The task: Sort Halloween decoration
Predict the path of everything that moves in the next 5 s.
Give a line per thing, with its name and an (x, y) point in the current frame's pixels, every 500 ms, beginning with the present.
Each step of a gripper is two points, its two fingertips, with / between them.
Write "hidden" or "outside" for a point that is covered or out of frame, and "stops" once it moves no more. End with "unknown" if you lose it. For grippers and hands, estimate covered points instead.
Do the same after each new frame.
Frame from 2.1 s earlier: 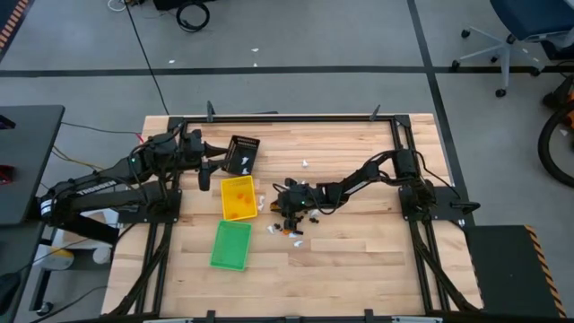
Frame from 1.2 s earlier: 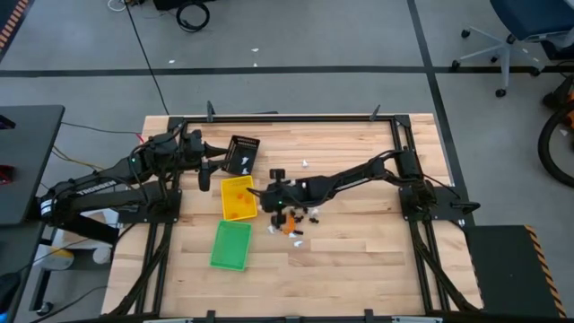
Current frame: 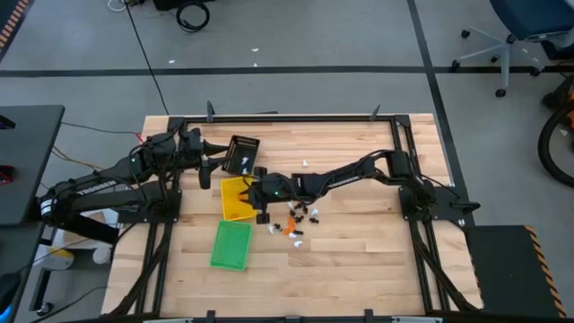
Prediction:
robot's left gripper: (229, 150)/(231, 157) (229, 151)/(230, 158) (228, 152)/(230, 159) (229, 155)/(231, 162) (236, 162)/(237, 170) (235, 162)/(236, 170) stops
robot's right gripper: (240, 199)/(240, 193) (245, 194)/(246, 185) (265, 200)/(266, 191) (283, 194)/(284, 185) (297, 192)/(300, 182) (303, 193)/(306, 181) (309, 195)/(313, 184) (314, 197)/(318, 186) (316, 198)/(318, 192) (316, 198)/(317, 195) (286, 187)/(287, 183)

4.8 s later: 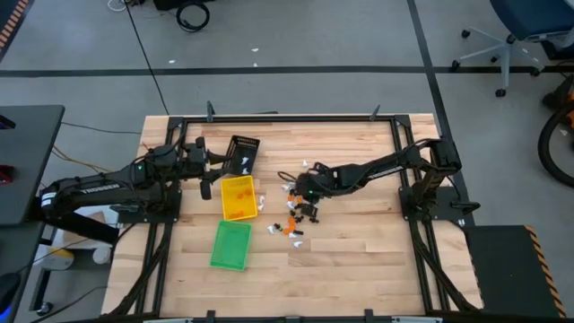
white ghost decoration: hidden (263, 170) (242, 163) (236, 164) stops
white ghost decoration: (286, 188) (286, 188) (286, 188) (286, 188) hidden hidden hidden hidden hidden (251, 162) (242, 166)
robot's right gripper: (301, 193)/(302, 189) (263, 174)/(264, 170) (238, 159)/(240, 156) (245, 160)/(248, 152) (273, 187)/(275, 178) (283, 191)/(287, 181) (284, 188)/(286, 184) (279, 186)/(280, 183) (256, 167)/(257, 163) (252, 155)/(254, 151) (241, 159)/(243, 154)

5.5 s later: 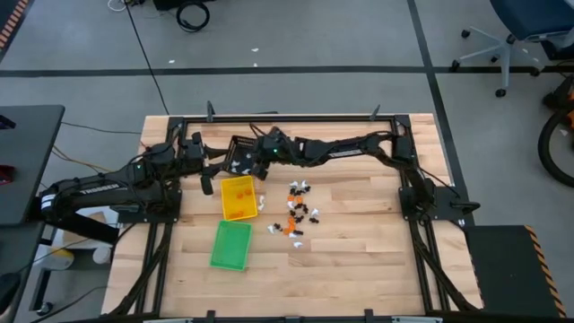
robot's right gripper: (250, 154)/(254, 147) (285, 152)/(289, 145) (293, 152)/(299, 144) (298, 154)/(304, 146) (300, 161)/(307, 153) (300, 167)/(306, 160) (304, 169)/(305, 167) (300, 171)/(301, 170) (300, 174)/(301, 173) (304, 174)/(308, 166) (304, 173)/(307, 167)

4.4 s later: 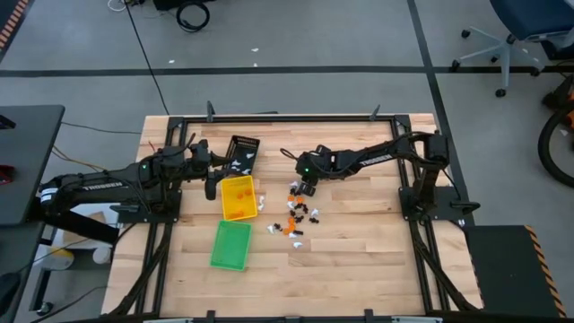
robot's left gripper: (234, 162)/(236, 169) (235, 159)/(237, 166) (228, 154)/(230, 162) (229, 152)/(230, 160) (229, 150)/(231, 159) (229, 150)/(231, 158) (229, 152)/(231, 160) (235, 160)/(236, 168) (247, 179)/(247, 187) (266, 202)/(264, 210) (283, 224)/(279, 237)
robot's right gripper: (303, 174)/(307, 166) (305, 174)/(308, 168) (305, 172)/(307, 169) (301, 172)/(302, 169) (271, 164)/(273, 161) (242, 159)/(243, 156) (240, 163)/(243, 157) (255, 156)/(258, 148) (281, 180)/(284, 170) (305, 205)/(308, 196) (315, 218)/(318, 208)

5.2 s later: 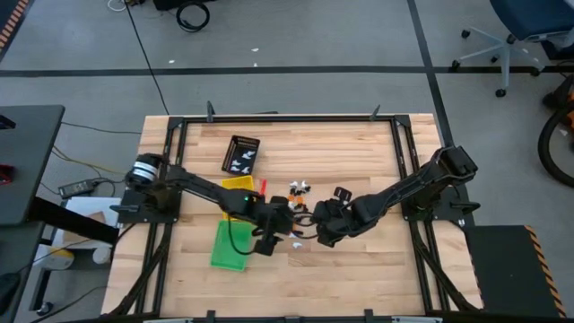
robot's left gripper: (287, 226)/(283, 239) (288, 223)/(286, 233) (289, 227)/(287, 234) (288, 226)/(286, 234) (287, 228)/(286, 231) (287, 227)/(287, 230) (286, 220)/(285, 222) (280, 214)/(279, 214) (286, 217)/(285, 227) (286, 217)/(285, 225) (286, 220)/(285, 222)

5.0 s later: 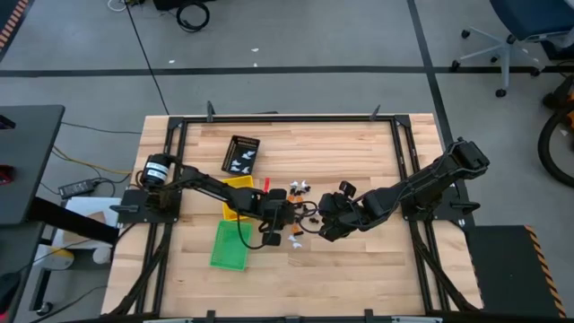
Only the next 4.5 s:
orange pumpkin decoration: hidden hidden (287, 218) hidden hidden hidden hidden hidden hidden (246, 202)
robot's left gripper: (286, 220)/(285, 222) (285, 216)/(285, 219) (277, 207)/(277, 209) (268, 213)/(268, 213) (259, 210)/(259, 211) (243, 196)/(243, 196) (242, 197)/(242, 198) (241, 197)/(241, 198) (241, 188)/(241, 189) (241, 186)/(241, 186)
robot's right gripper: (319, 212)/(324, 203) (320, 212)/(324, 203) (320, 212)/(325, 203) (305, 219)/(308, 210) (286, 222)/(288, 212) (282, 223)/(283, 213) (282, 221)/(283, 216) (281, 216)/(282, 211) (259, 208)/(259, 202) (242, 205)/(242, 199)

